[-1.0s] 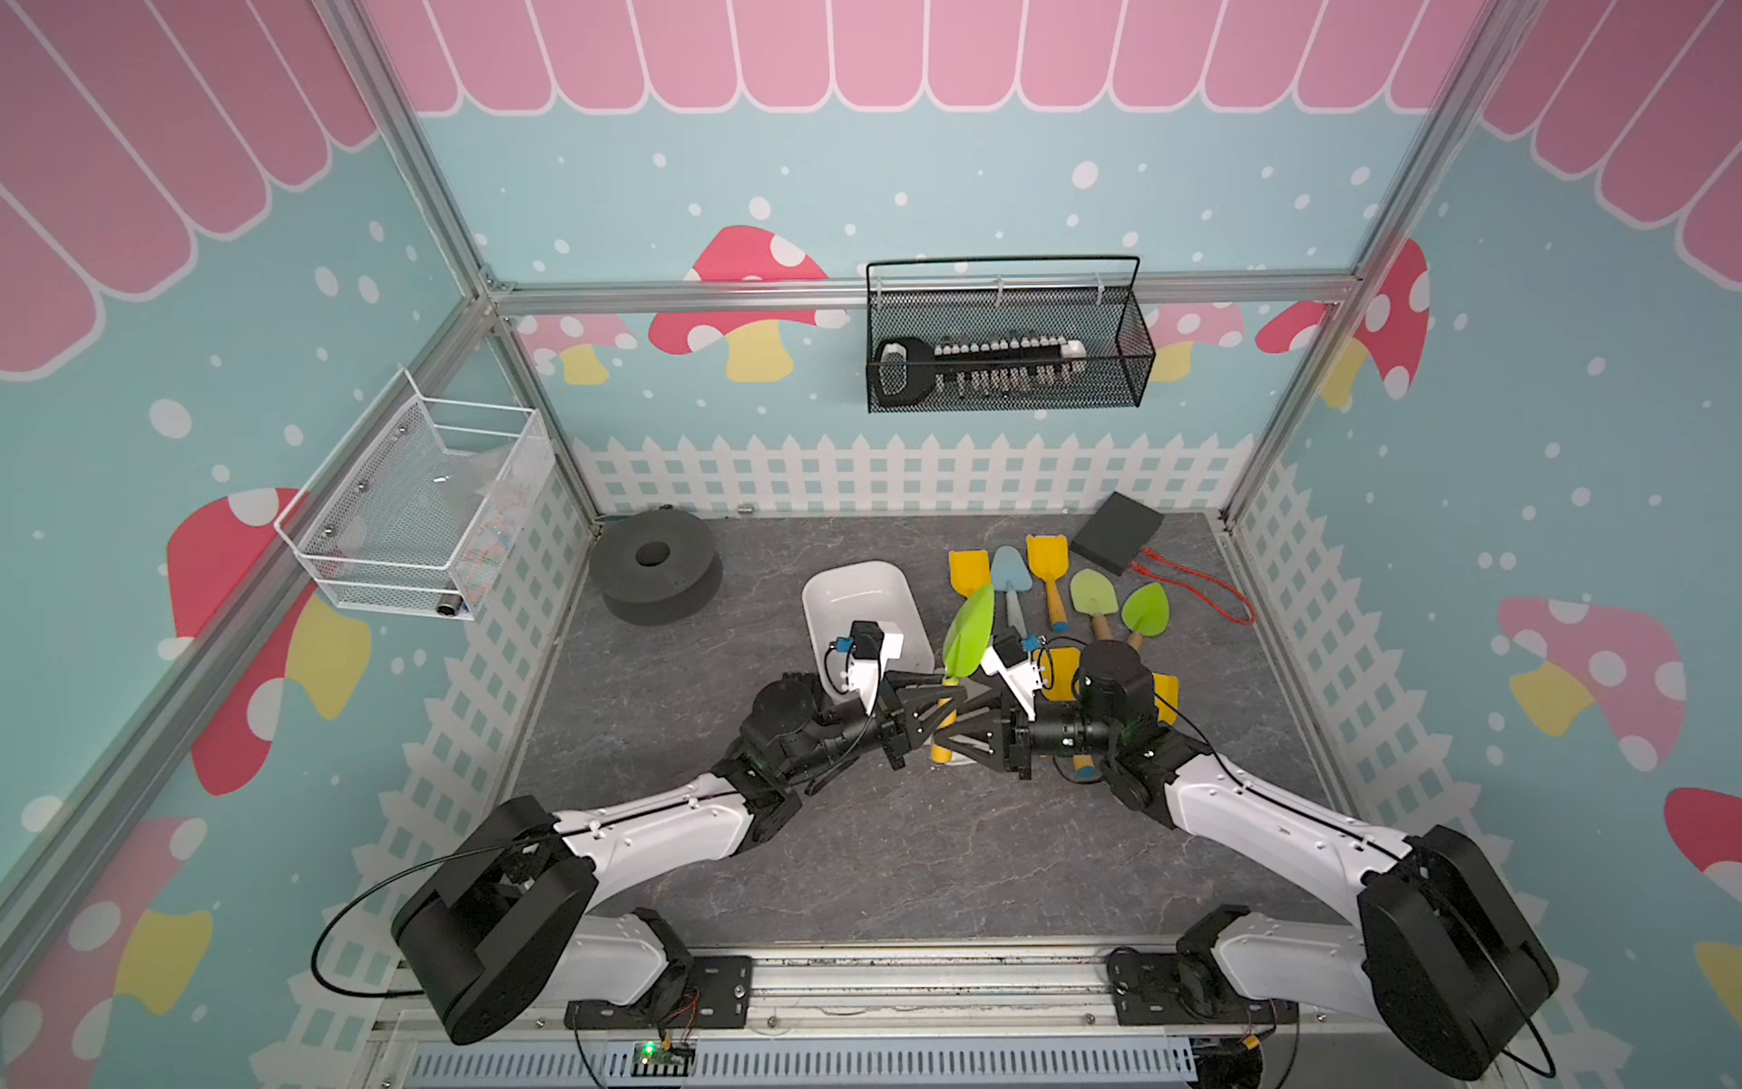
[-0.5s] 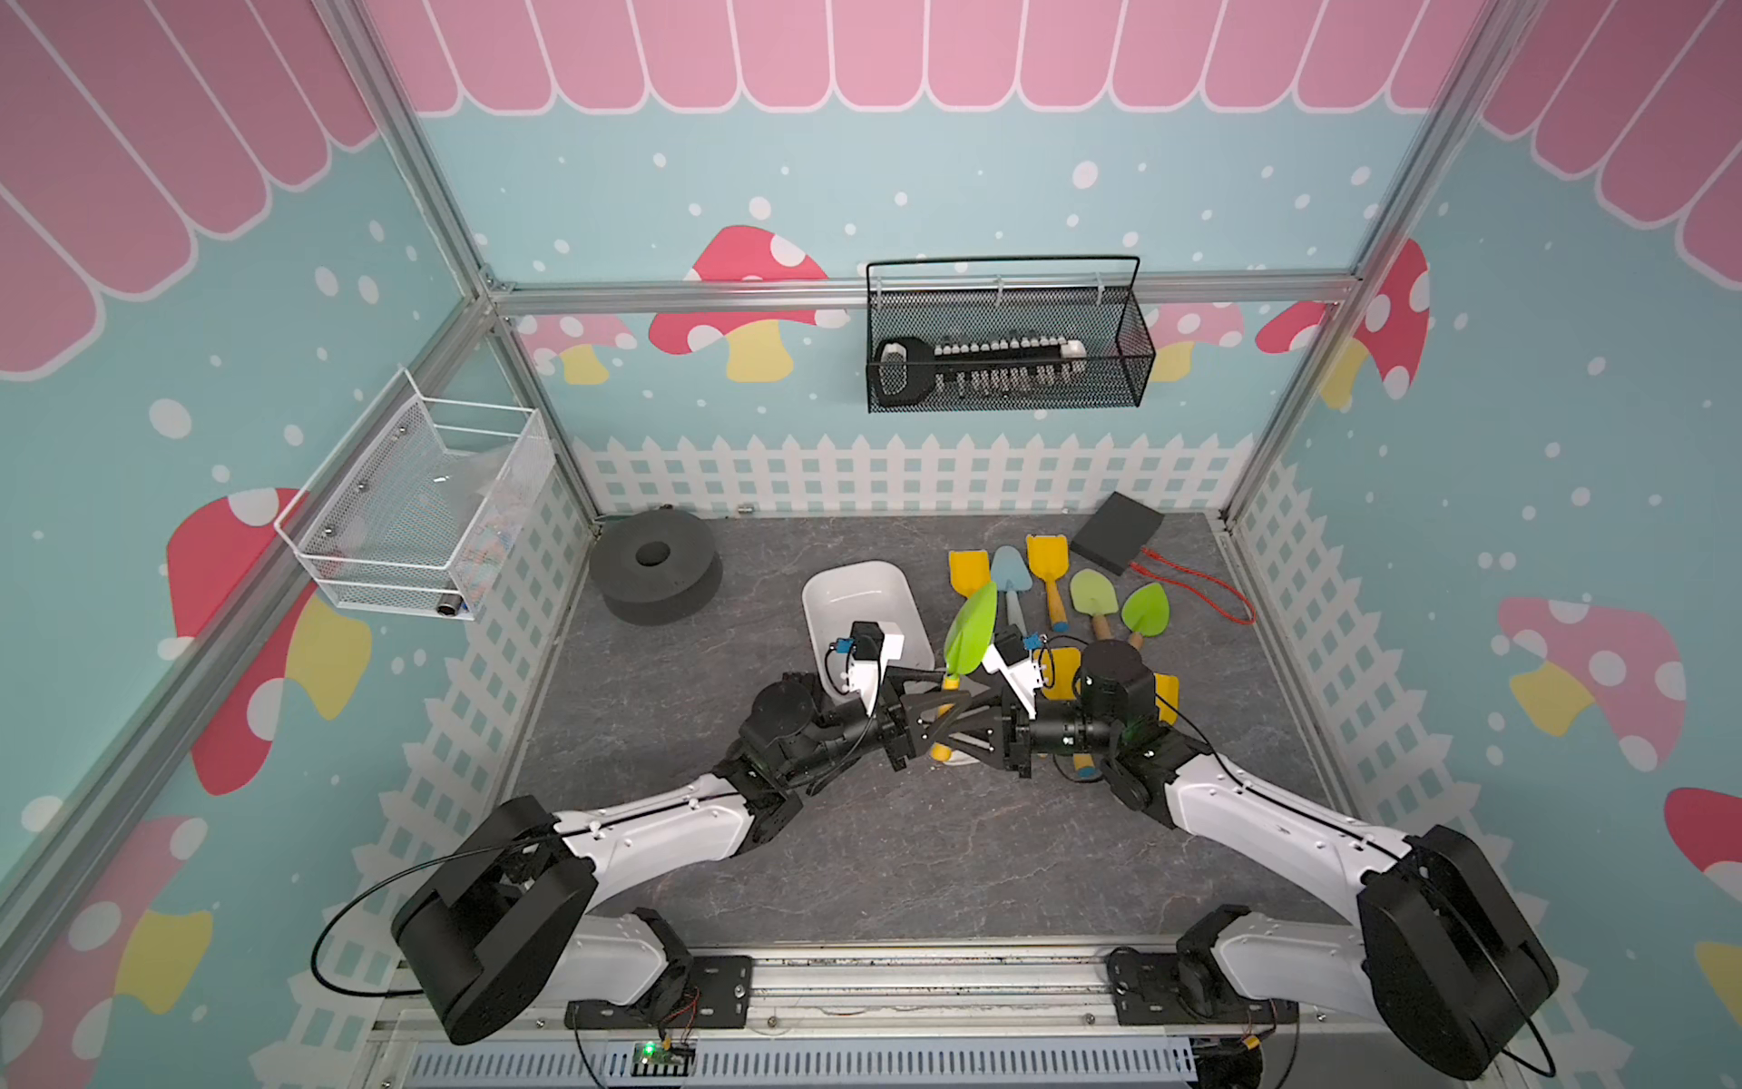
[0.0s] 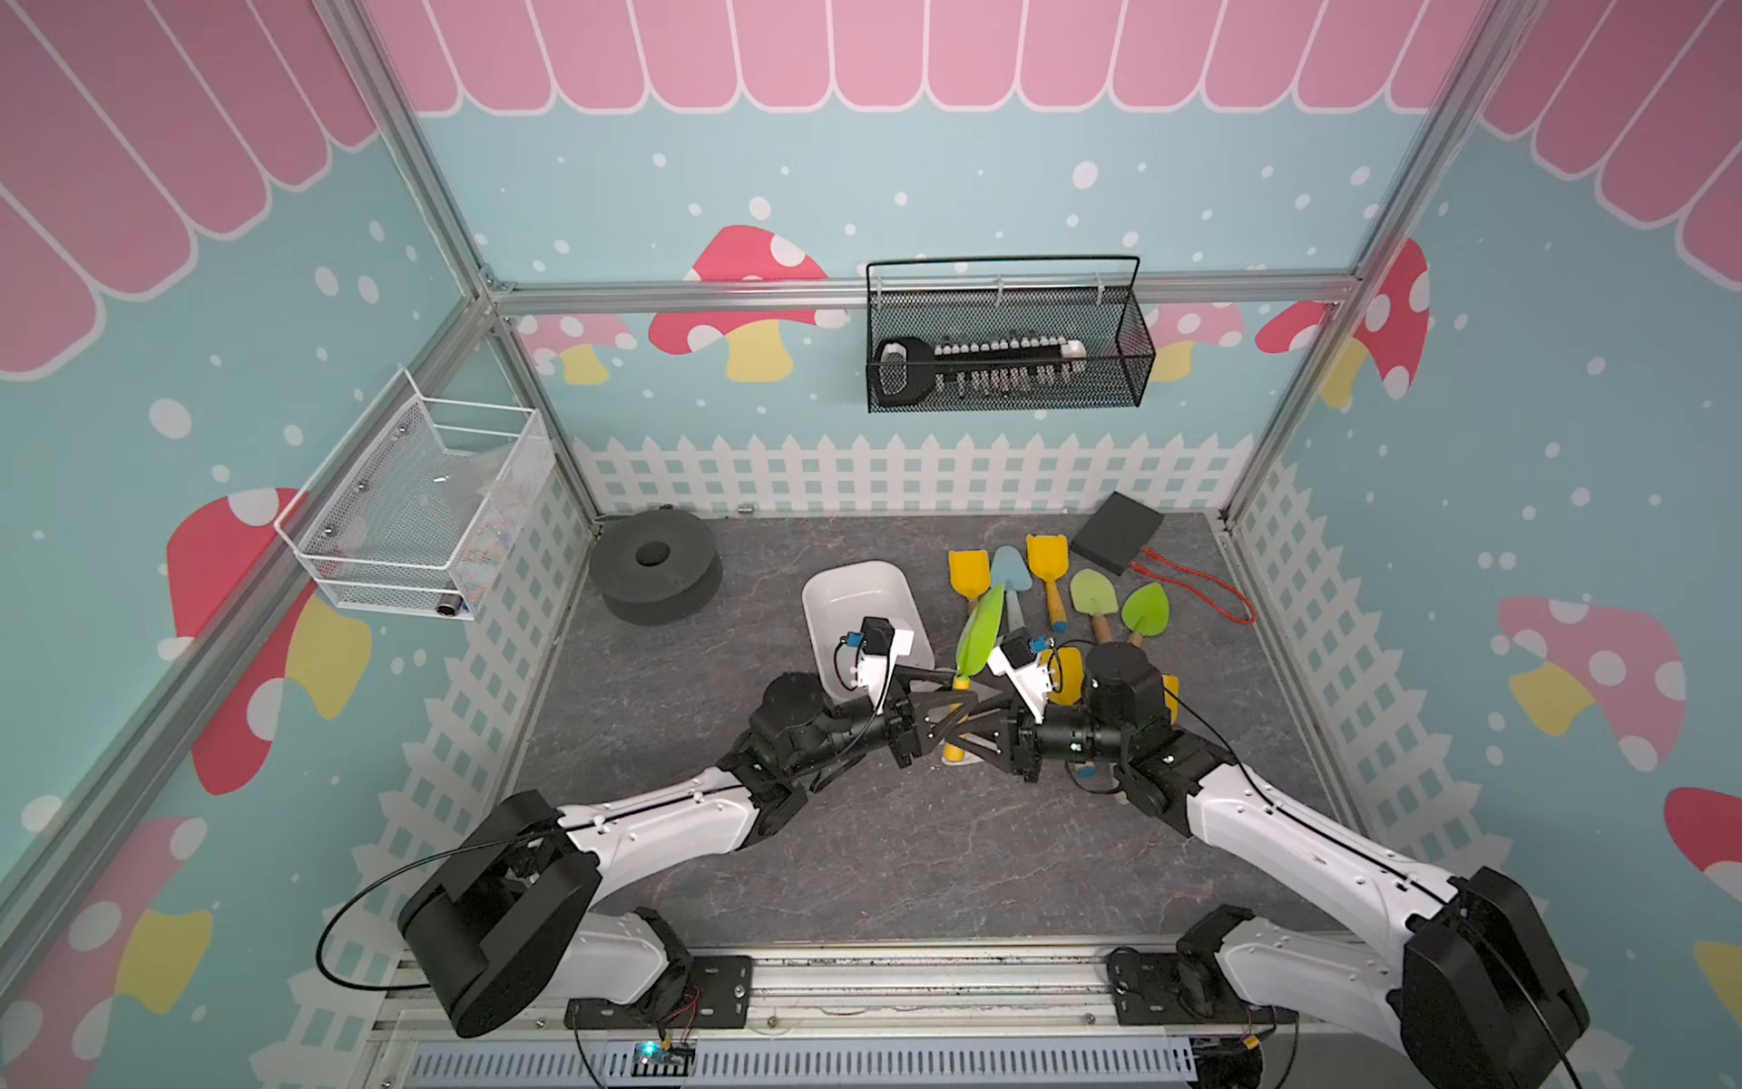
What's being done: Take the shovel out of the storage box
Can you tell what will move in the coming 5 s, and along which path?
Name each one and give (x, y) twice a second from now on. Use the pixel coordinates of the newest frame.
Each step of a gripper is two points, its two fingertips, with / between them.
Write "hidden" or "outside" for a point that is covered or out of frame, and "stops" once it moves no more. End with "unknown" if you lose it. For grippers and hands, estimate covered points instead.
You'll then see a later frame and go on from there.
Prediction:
green shovel with yellow handle: (972, 664) (963, 661) (959, 663) (961, 672) (966, 672) (1023, 669) (1105, 677) (1171, 695) (1193, 706) stops
robot's left gripper: (963, 682)/(976, 700) (969, 691)/(973, 696) (964, 680)/(968, 686) (971, 692)/(973, 699) (947, 678)/(961, 704) (893, 669)/(924, 681) stops
robot's right gripper: (947, 733)/(952, 722) (941, 743)/(951, 728) (936, 745)/(946, 720) (937, 746)/(942, 731) (949, 740)/(955, 729) (1020, 717)/(1034, 709) (1109, 740)/(1127, 738) (1165, 747)/(1183, 749) (1176, 761)/(1193, 767) stops

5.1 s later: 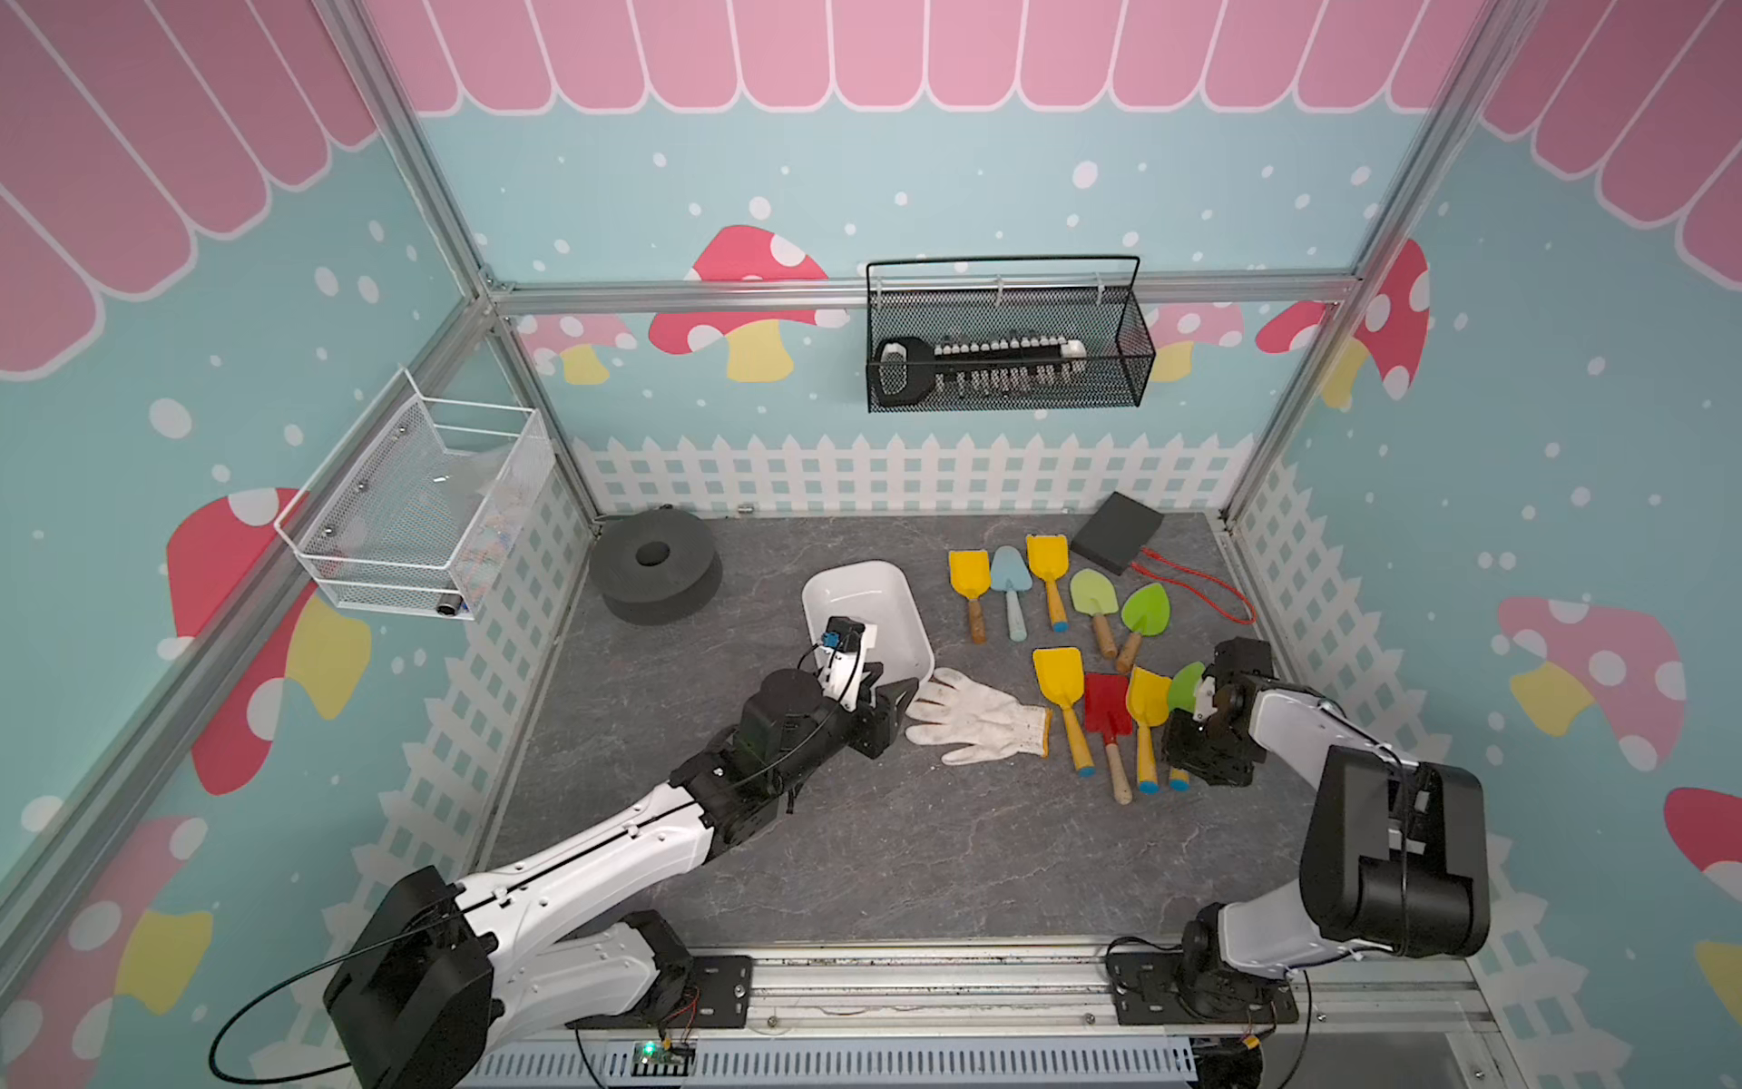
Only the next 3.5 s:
robot's left gripper: (885, 669)/(916, 684) (877, 664)/(915, 682) (820, 645)/(890, 663) (669, 658)/(745, 649) (621, 680)/(692, 661) (656, 674)/(723, 663) (668, 643)/(734, 635) unknown
robot's right gripper: (1165, 759)/(1187, 767) (1176, 733)/(1209, 744) (1119, 675)/(1187, 676) (1107, 672)/(1175, 659) (1095, 666)/(1159, 649) stops

